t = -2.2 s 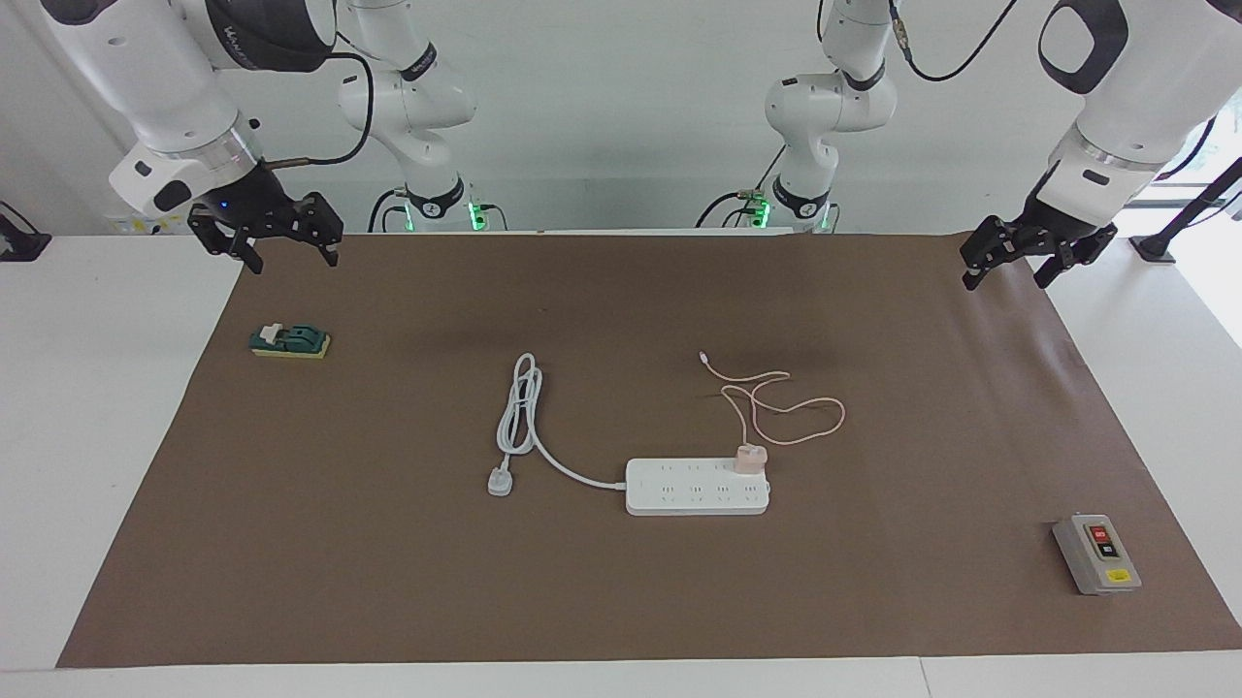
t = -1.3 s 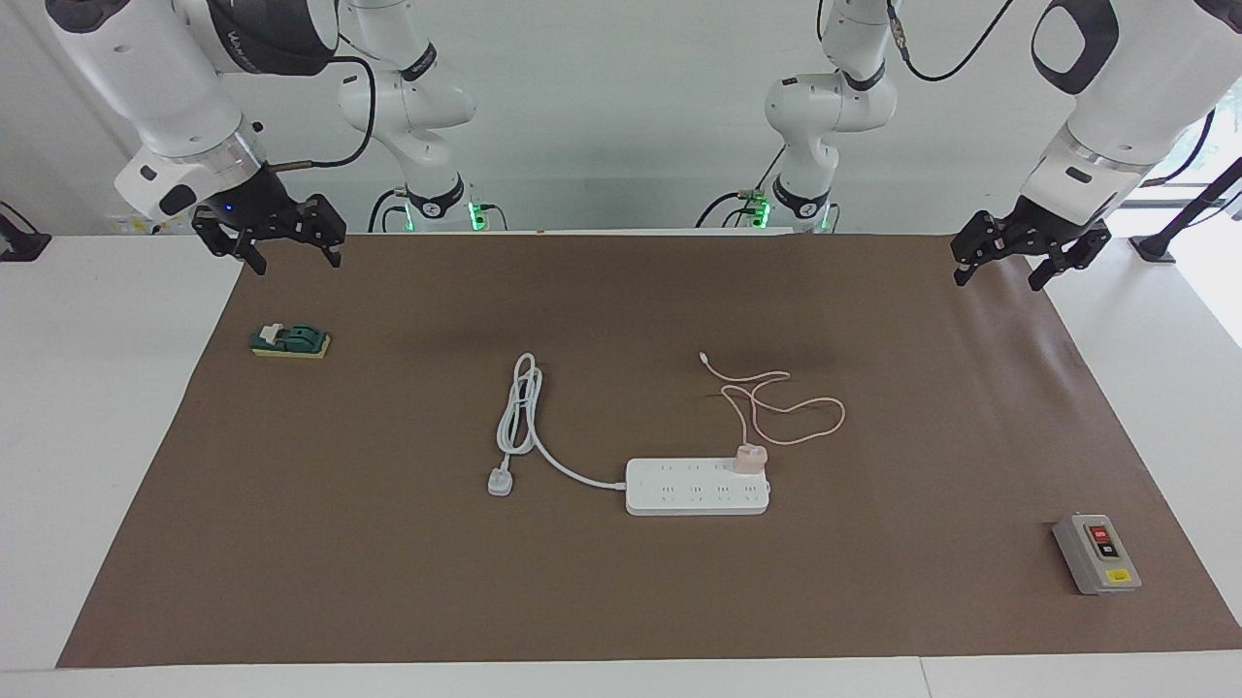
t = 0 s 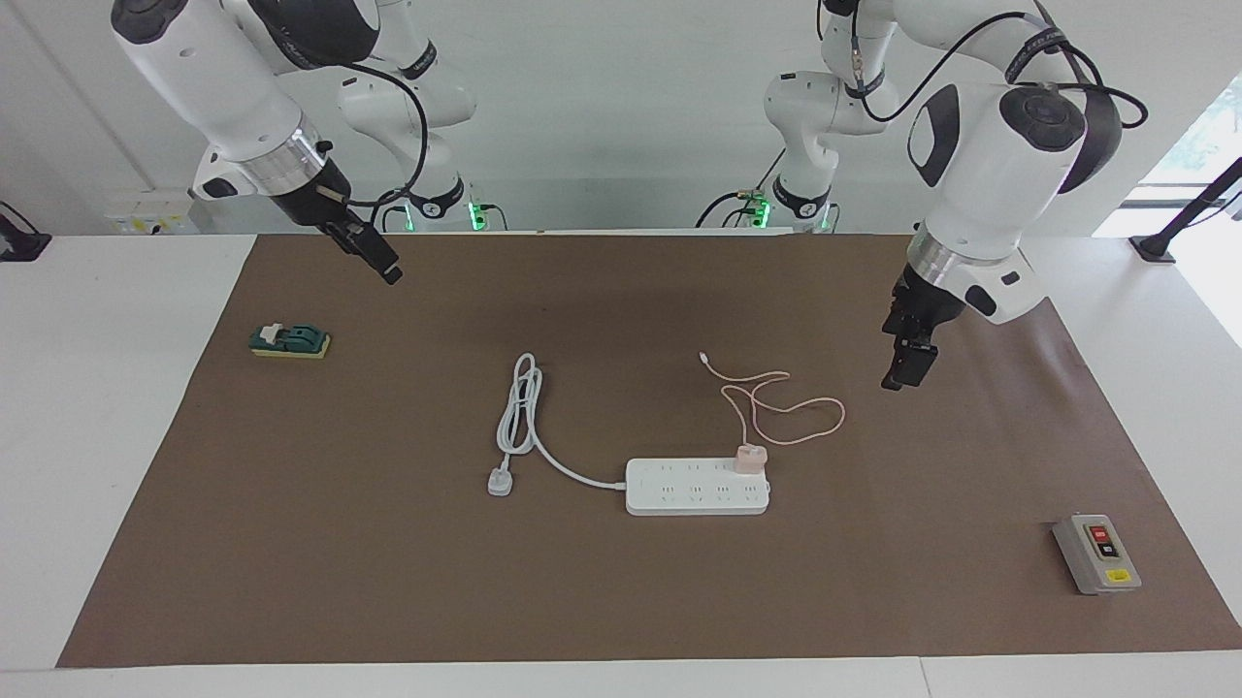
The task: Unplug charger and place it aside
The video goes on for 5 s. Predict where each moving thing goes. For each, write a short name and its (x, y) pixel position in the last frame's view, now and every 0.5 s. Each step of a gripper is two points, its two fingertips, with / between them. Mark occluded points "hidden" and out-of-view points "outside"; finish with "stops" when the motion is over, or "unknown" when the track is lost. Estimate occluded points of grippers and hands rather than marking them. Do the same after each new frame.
robot's left gripper: (894, 384)/(892, 333) (838, 408)/(832, 356) (793, 436)/(786, 384) (788, 460)/(776, 409) (767, 474)/(756, 423) (763, 483)/(751, 433) (761, 483)/(750, 434) (758, 482)/(748, 435) (758, 481)/(750, 440) (757, 475)/(752, 455) (754, 465)/(753, 465)
robot's right gripper: (354, 251)/(394, 279) (437, 302)/(453, 346) (527, 341)/(537, 393) (593, 385)/(600, 438) (616, 425)/(619, 477) (628, 444)/(631, 494) (636, 454)/(640, 504) (640, 458)/(645, 508) stops

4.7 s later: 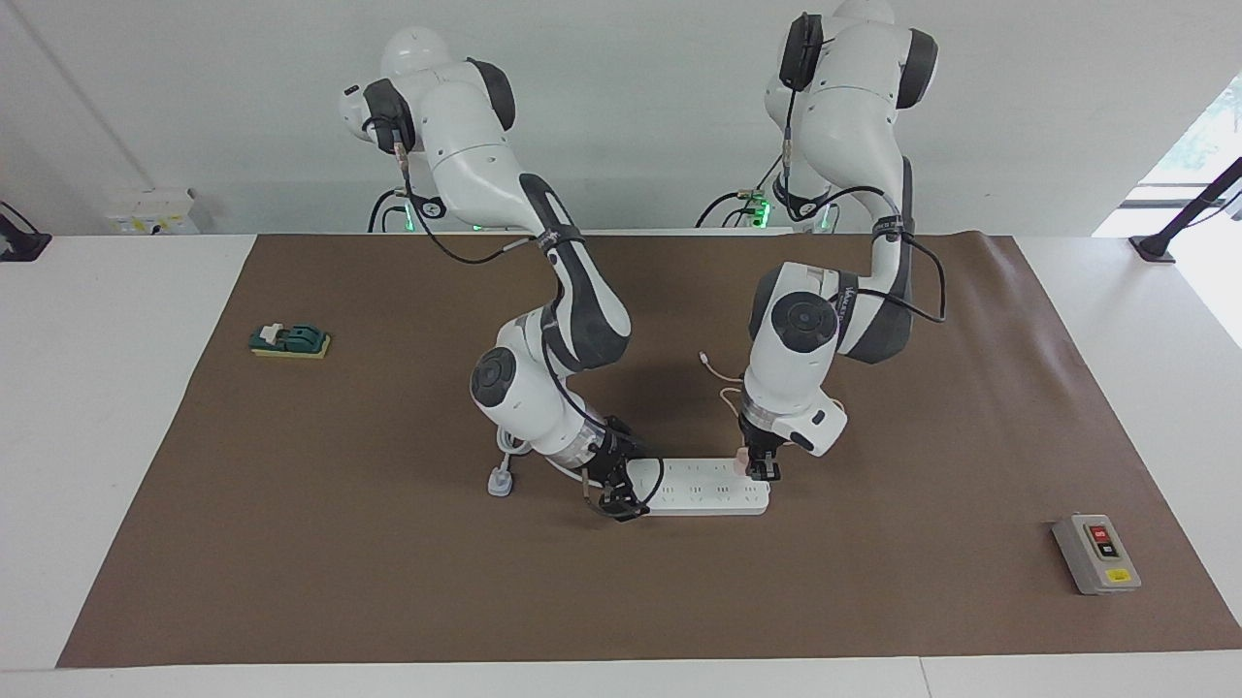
pink charger with cable: (751, 459) (752, 459) (762, 443) (775, 439) (829, 393) (865, 338) stops
robot's left gripper: (753, 465)/(753, 465) (754, 465)/(753, 464) (768, 448)/(768, 447) (783, 444)/(783, 444) (828, 392)/(828, 392) (862, 340)/(863, 340) (877, 341)/(878, 340) (880, 344)/(887, 343) (876, 344)/(920, 334) (909, 323)/(957, 311) (949, 280)/(1004, 266)
robot's right gripper: (640, 463)/(644, 511) (640, 464)/(644, 511) (640, 464)/(644, 511) (641, 460)/(645, 511) (560, 414)/(585, 460) (383, 335)/(433, 360) (279, 267)/(351, 269) (284, 252)/(357, 253) (255, 251)/(326, 250) (269, 268)/(337, 267) (265, 259)/(333, 258)

